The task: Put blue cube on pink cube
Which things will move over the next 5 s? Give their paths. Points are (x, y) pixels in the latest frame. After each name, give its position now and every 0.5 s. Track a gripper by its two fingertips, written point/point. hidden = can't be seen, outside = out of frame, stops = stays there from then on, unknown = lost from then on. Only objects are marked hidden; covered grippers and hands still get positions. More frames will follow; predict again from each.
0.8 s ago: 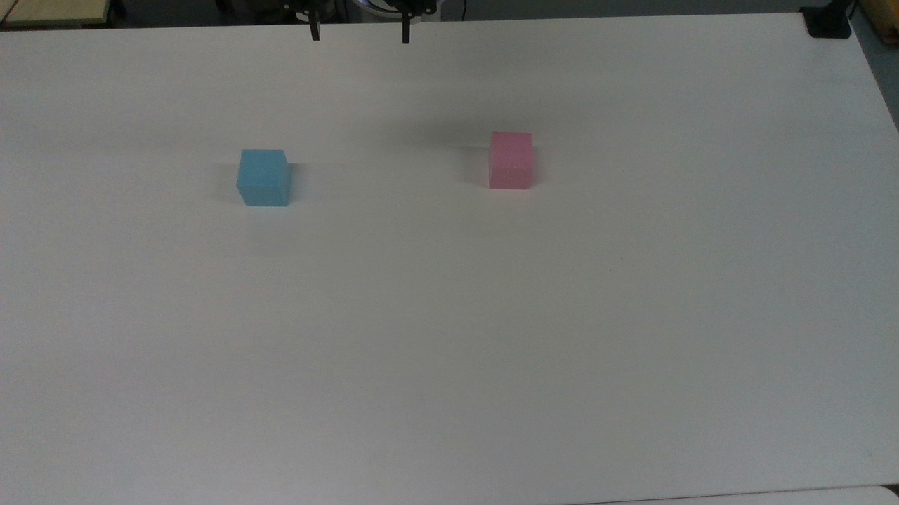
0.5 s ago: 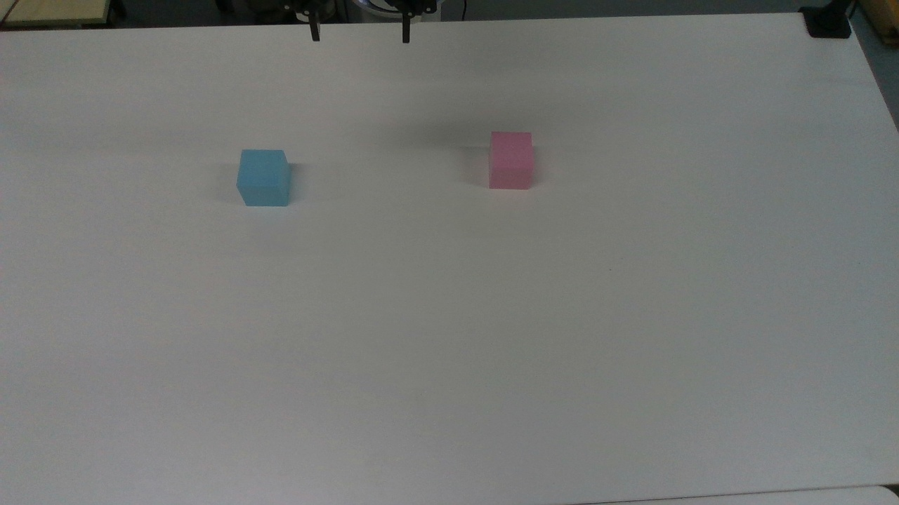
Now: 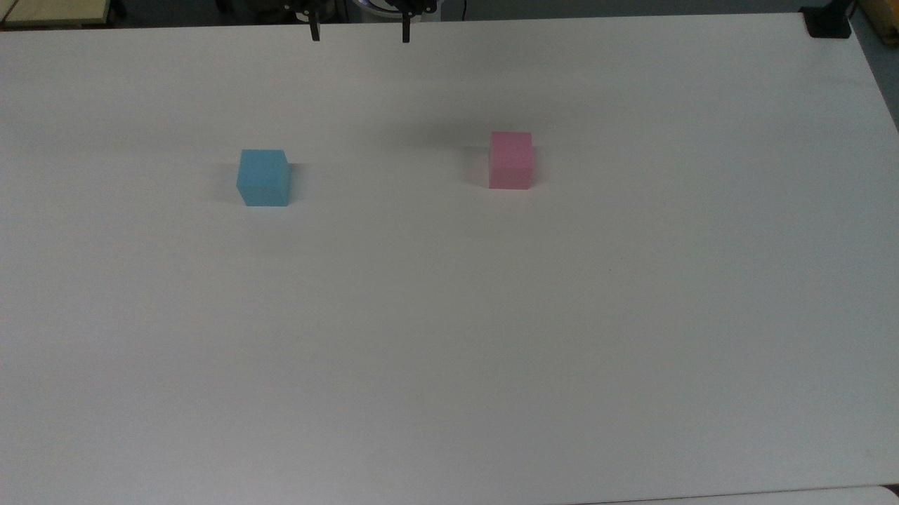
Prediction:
blue cube: (264, 177) (264, 177) (264, 177) (264, 177) (264, 177) (264, 177) (260, 178) (240, 122) (233, 78) (342, 76) (476, 74)
gripper: (319, 37)/(400, 39) (295, 34)/(376, 39) (192, 22)/(272, 28) (172, 69)/(246, 75) (217, 157)/(279, 160) (231, 171)/(290, 173) (241, 182)/(281, 183) (228, 162)/(269, 163) (206, 72)/(256, 73) (314, 93)/(363, 93) (465, 74)/(513, 74)

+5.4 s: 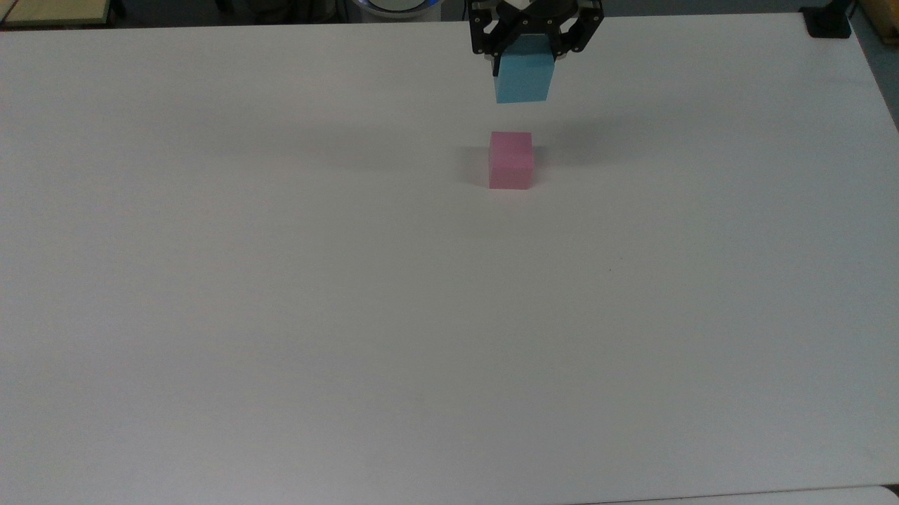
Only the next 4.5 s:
blue cube: (524, 67) (532, 114) (524, 129) (518, 133) stops
gripper: (497, 72)/(542, 71) (511, 118)/(550, 118) (502, 132)/(541, 133) (496, 136)/(533, 138) (485, 133)/(542, 138) (477, 123)/(539, 129) (469, 8)/(544, 13) outside outside outside/(351, 5)

